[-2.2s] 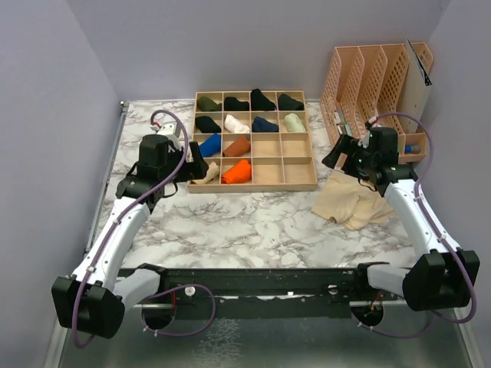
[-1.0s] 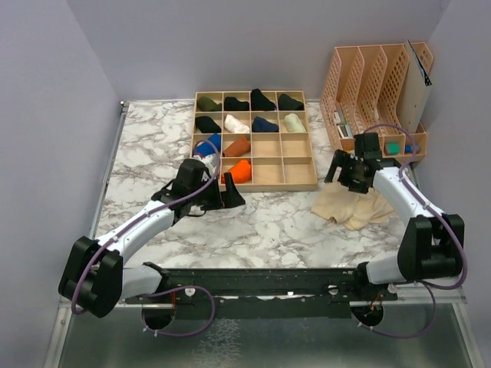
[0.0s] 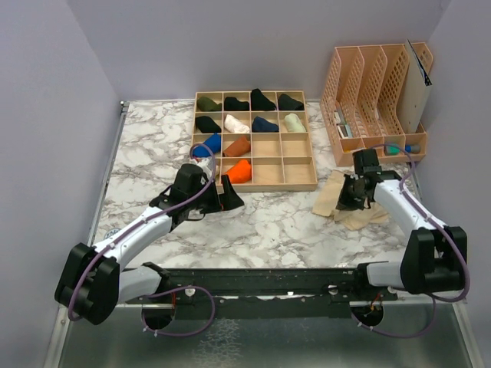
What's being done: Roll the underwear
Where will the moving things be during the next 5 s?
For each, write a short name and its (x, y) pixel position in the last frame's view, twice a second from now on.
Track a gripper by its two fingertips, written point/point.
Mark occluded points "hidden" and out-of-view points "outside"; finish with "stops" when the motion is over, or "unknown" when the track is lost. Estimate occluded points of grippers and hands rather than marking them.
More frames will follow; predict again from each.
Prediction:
beige underwear: (354, 202) (313, 223) (250, 255) (250, 255) (250, 255) (250, 254) (250, 249) (253, 233) (261, 228) (261, 243) (261, 235)
robot's left gripper: (223, 206)/(243, 202) (218, 199)/(239, 195) (199, 196)/(222, 188) (196, 230)/(217, 218) (203, 244)/(218, 234) (210, 251)/(218, 246) (214, 247)/(214, 247) (214, 217)/(214, 217) (206, 214)/(206, 214) (218, 216)/(218, 216) (219, 209)/(219, 209)
robot's right gripper: (338, 208)/(338, 208) (297, 201)/(297, 201) (251, 244)/(269, 237) (285, 214)/(303, 213) (285, 212)/(301, 211) (280, 212)/(292, 210) (282, 214)/(282, 214) (295, 200)/(295, 200) (317, 210)/(317, 210) (308, 214)/(308, 214) (303, 203)/(303, 203)

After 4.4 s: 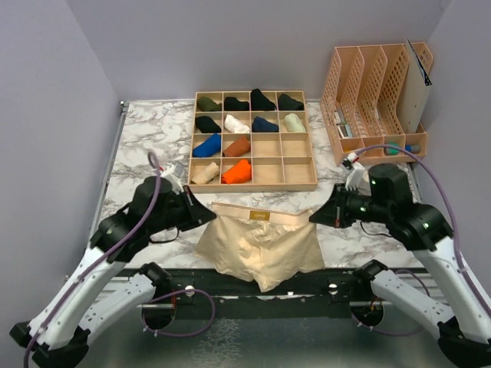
beige underwear: (261, 245) (261, 236) (261, 228) (262, 226) (262, 226) (262, 226) (262, 227) (263, 232) stops
robot's left gripper: (215, 216)/(215, 216) (219, 211)/(219, 211) (215, 200)/(215, 200) (210, 202)/(219, 200) (208, 216)/(223, 212) (218, 236)/(230, 231) (216, 239)/(228, 232) (210, 244)/(221, 235) (212, 218)/(230, 209) (215, 199)/(234, 194) (266, 193)/(285, 195)
robot's right gripper: (311, 217)/(311, 217) (303, 207)/(303, 207) (305, 196)/(305, 196) (302, 191)/(308, 192) (305, 207)/(319, 208) (300, 232)/(307, 233) (303, 233)/(310, 236) (310, 244)/(320, 248) (312, 224)/(329, 231) (316, 219)/(338, 233) (317, 239)/(335, 250)

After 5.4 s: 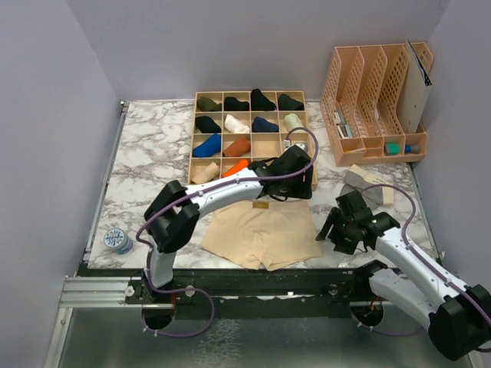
robot's left gripper: (293, 192)/(309, 194) (299, 196)/(312, 198) (296, 202)/(307, 203) (301, 197)/(313, 199) (299, 202)/(310, 204) (299, 202)/(309, 204) (301, 202)/(308, 204) (307, 192)/(319, 195) (303, 198)/(313, 201) (302, 199)/(310, 202) (306, 201)/(307, 201)
robot's right gripper: (318, 238)/(334, 248) (318, 244)/(332, 253) (315, 245)/(329, 252) (314, 243)/(327, 250) (311, 243)/(322, 248) (313, 242)/(324, 247) (314, 243)/(322, 247) (312, 243)/(322, 247) (310, 243)/(320, 247) (308, 242)/(318, 247) (314, 245)/(316, 246)

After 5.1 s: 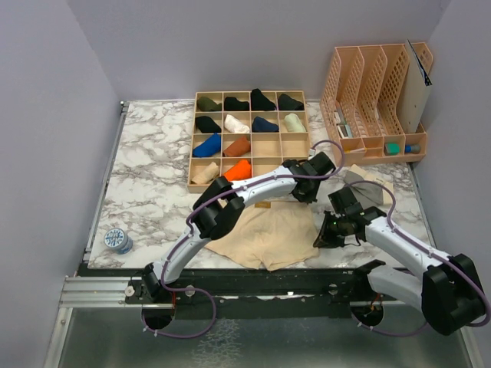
beige underwear: (264, 232) (265, 231) (266, 229) (264, 229) (254, 230) (247, 228) (242, 228) stops
robot's left gripper: (307, 200)/(307, 201) (310, 196)/(310, 196) (309, 195)/(309, 195) (305, 191)/(305, 191) (289, 186)/(289, 186) (253, 183)/(253, 183) (239, 188)/(239, 188) (231, 188)/(231, 188) (221, 190)/(228, 189) (207, 184)/(225, 181) (199, 232)/(216, 225)
robot's right gripper: (315, 245)/(316, 245) (316, 244)/(317, 244) (317, 242)/(317, 242) (313, 233)/(313, 233) (284, 235)/(284, 235) (244, 232)/(244, 232) (229, 234)/(229, 234) (222, 234)/(222, 234) (215, 234)/(221, 234) (238, 226)/(251, 226) (259, 250)/(273, 250)

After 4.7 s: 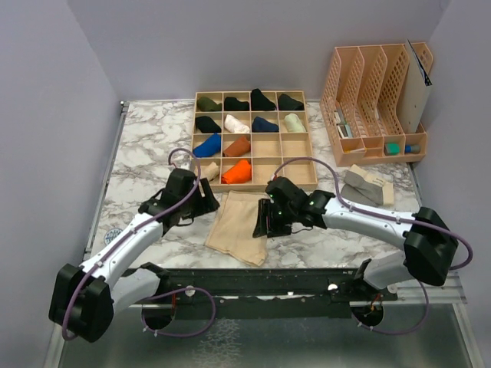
beige underwear: (241, 228) (242, 228) (245, 229) (250, 231) stops
robot's left gripper: (201, 209)/(219, 203) (202, 237)/(219, 230) (218, 244)/(219, 244) (216, 249)/(228, 244) (209, 208)/(227, 203) (227, 204)/(235, 203) (229, 206)/(235, 205) stops
robot's right gripper: (254, 235)/(267, 236) (259, 254)/(273, 253) (270, 254)/(272, 254) (284, 254)/(292, 252) (275, 239)/(287, 238) stops

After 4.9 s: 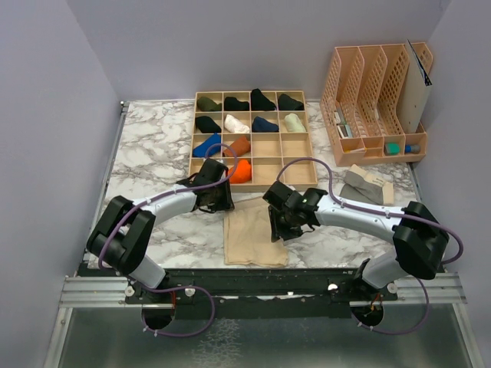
robot's left gripper: (228, 207)/(234, 207) (227, 208)/(232, 208) (229, 204)/(229, 204) (224, 210)/(224, 210) (224, 209)/(229, 208) (225, 209)/(231, 208) (227, 208)/(231, 208) (228, 206)/(230, 206) (225, 204)/(225, 204) (221, 207)/(221, 207) (213, 217)/(213, 217)
robot's right gripper: (273, 240)/(283, 239) (273, 240)/(283, 239) (273, 240)/(283, 239) (270, 240)/(280, 239) (266, 236)/(275, 235) (264, 235)/(274, 235) (263, 235)/(273, 235) (263, 235)/(273, 235) (263, 235)/(273, 234) (257, 206)/(262, 206) (249, 208)/(253, 207)

